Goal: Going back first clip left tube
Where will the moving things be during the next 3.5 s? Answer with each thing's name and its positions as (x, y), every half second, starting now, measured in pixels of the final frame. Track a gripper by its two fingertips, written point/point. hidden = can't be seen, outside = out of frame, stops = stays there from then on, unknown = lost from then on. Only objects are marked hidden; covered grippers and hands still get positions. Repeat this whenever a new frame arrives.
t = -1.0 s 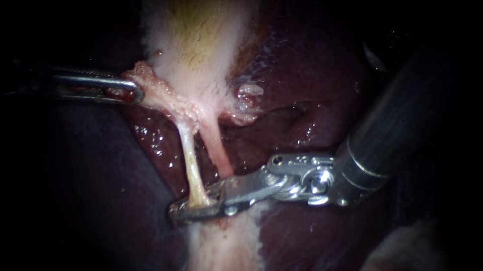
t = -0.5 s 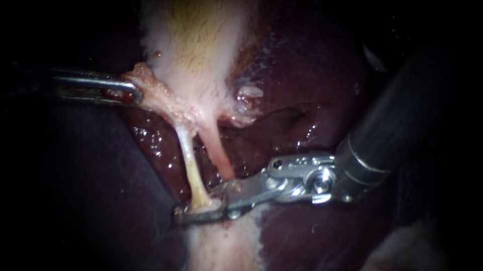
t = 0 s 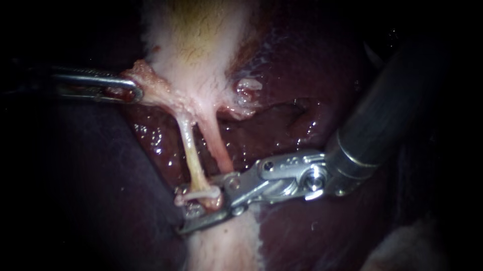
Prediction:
white surgical clip: (197, 196) (194, 179) (196, 178) (198, 178) (200, 178) (201, 178) (204, 179) (208, 181)
pale yellow tube: (192, 157) (191, 149) (192, 148) (193, 149) (194, 149) (195, 149) (198, 150) (202, 151)
left gripper: (141, 90)/(138, 99) (143, 90)/(140, 98) (143, 90)/(139, 99) (142, 90)/(139, 99) (141, 90)/(138, 98) (141, 90)/(138, 98) (146, 91)/(142, 100) (151, 93)/(147, 102)
right gripper: (178, 192)/(181, 231) (176, 168)/(173, 210) (180, 160)/(178, 202) (202, 153)/(203, 198) (229, 145)/(231, 191) (263, 134)/(267, 182) (282, 131)/(285, 178) (287, 131)/(290, 179)

